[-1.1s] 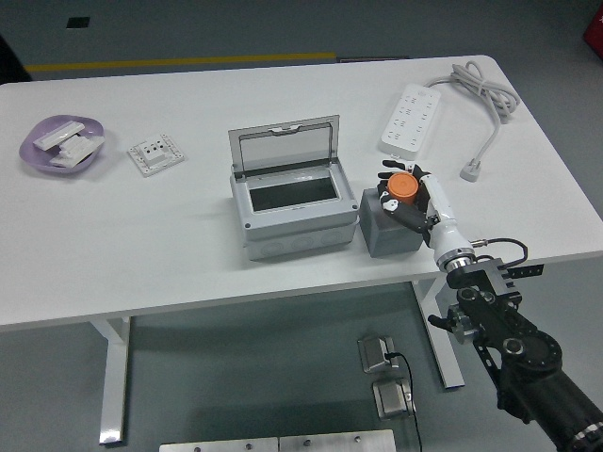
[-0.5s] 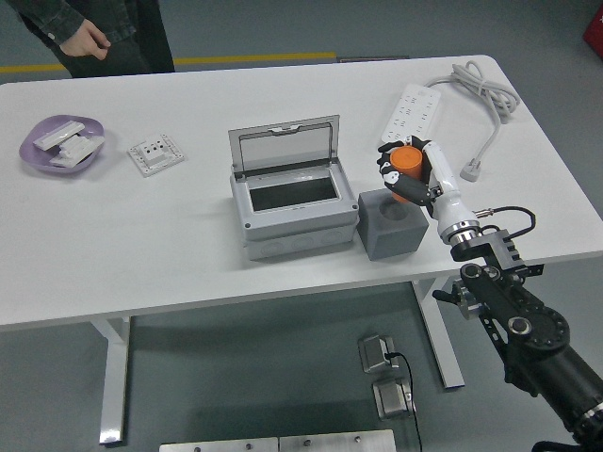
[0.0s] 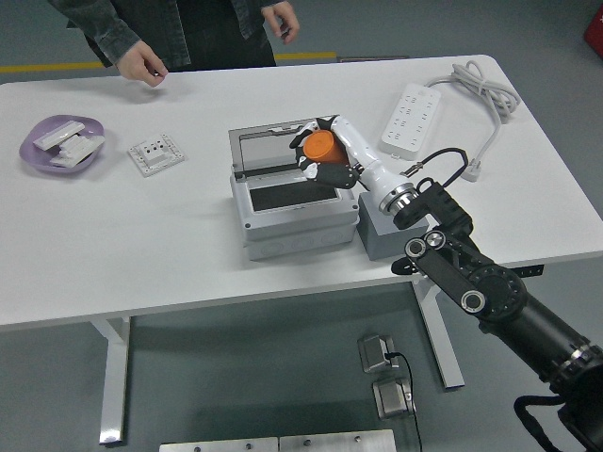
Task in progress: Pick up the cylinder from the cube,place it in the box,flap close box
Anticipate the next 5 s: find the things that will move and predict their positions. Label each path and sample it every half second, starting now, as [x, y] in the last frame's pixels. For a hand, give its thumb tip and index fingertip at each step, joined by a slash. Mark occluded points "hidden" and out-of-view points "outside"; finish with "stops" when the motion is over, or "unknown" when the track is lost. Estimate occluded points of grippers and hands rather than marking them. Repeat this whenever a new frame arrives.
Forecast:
orange cylinder: [325, 153] [276, 169] [290, 182] [305, 191] [311, 192] [308, 193] [304, 197] stops
transparent hinged box lid: [285, 146] [285, 146] [285, 146] [285, 146] [285, 146] [285, 146] [285, 146] [285, 152] [287, 166] [291, 186] [291, 186]
white and black robot hand: [301, 160]/[291, 145] [256, 188]/[251, 153] [265, 202]/[250, 158] [263, 204]/[242, 134] [254, 181]/[248, 101] [254, 144]/[252, 67] [269, 150]/[270, 87] [278, 170]/[276, 111] [278, 196]/[269, 136] [293, 216]/[283, 158] [322, 193]/[324, 134]
human hand on the left: outside [153, 77]/[146, 86] [165, 70]/[158, 75] [151, 78]/[145, 83] [151, 78]/[145, 82] [155, 73]/[149, 77] [154, 76]/[146, 78] [151, 80]/[143, 80] [153, 75]/[146, 76] [153, 52]/[148, 59] [122, 38]/[118, 46]
human hand on the right: [167, 73]/[160, 82] [281, 102]/[286, 118] [281, 125]/[291, 144] [283, 121]/[294, 144] [288, 129]/[299, 159] [320, 174]/[318, 197] [317, 135]/[322, 155] [289, 116]/[297, 135] [277, 125]/[288, 145] [271, 126]/[284, 146] [240, 104]/[253, 113]

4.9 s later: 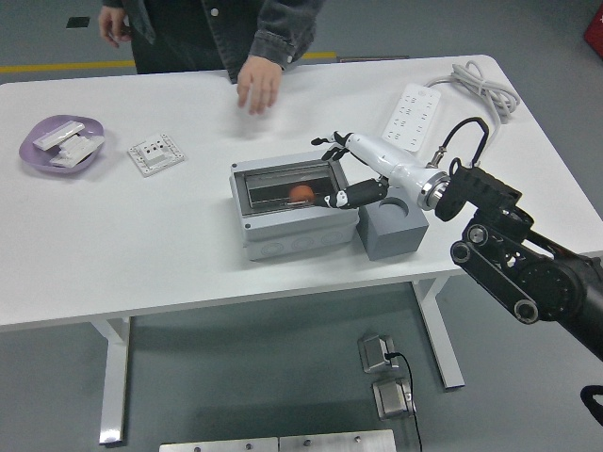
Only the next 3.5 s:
white and black robot hand: [315, 201]/[312, 142] [353, 162]/[370, 104] [380, 154]/[401, 107] [409, 148]/[434, 103] [425, 146]/[449, 105] [423, 142]/[447, 101] [422, 137]/[448, 95] [419, 132]/[444, 90]

